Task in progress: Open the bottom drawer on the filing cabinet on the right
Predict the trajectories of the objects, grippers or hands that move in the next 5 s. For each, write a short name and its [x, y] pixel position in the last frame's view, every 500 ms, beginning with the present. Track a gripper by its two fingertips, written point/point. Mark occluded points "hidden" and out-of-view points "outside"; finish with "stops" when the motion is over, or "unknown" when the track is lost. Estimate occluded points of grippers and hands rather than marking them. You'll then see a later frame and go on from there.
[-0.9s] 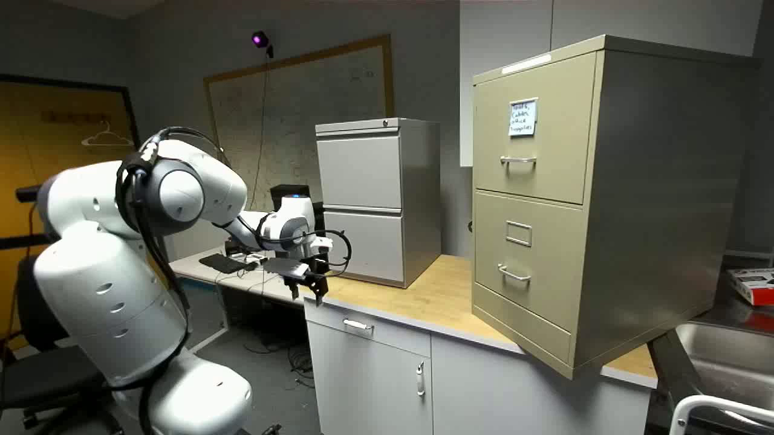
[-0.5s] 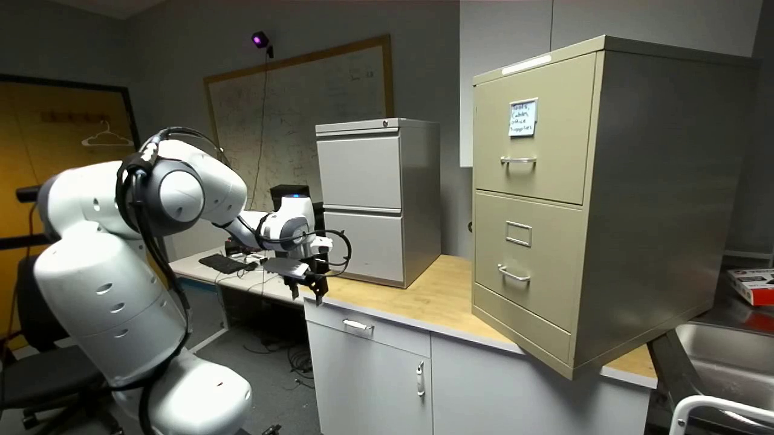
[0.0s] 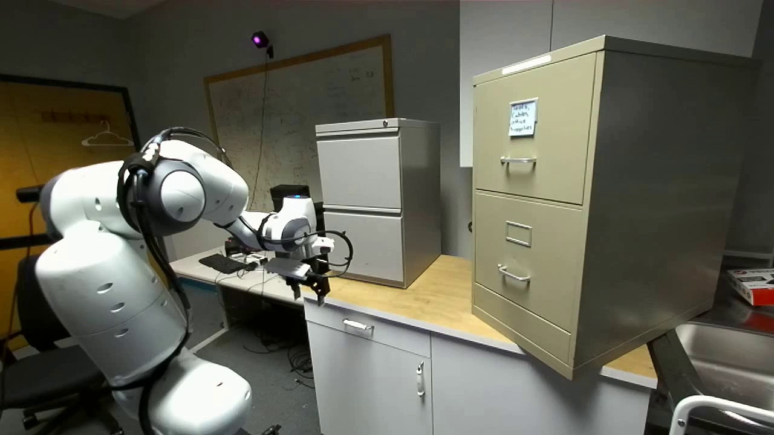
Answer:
gripper: [321, 303]/[299, 297] [352, 292]/[332, 283] [394, 287]/[379, 270] [423, 294]/[411, 271] [420, 296]/[409, 273] [450, 284]/[440, 259] [478, 271]/[471, 242] [496, 263]/[491, 233] [510, 292]/[506, 263] [527, 302]/[523, 281] [523, 287]/[521, 281]

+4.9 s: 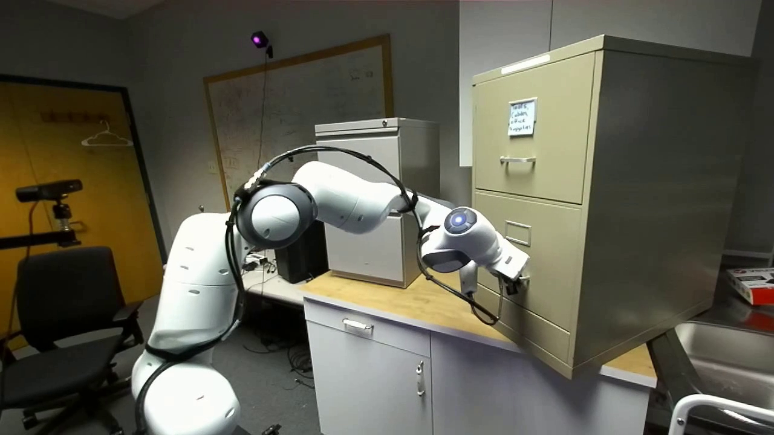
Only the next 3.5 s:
beige metal drawer: [525, 257] [522, 259] [516, 262] [507, 267] [498, 271] [493, 275] stops
gripper: [523, 287]/[522, 281] [519, 287]/[519, 283] [505, 291]/[504, 287] [486, 297]/[486, 293] [467, 303]/[467, 298] [455, 306]/[455, 301] [448, 324]/[449, 302] [438, 333]/[440, 298]

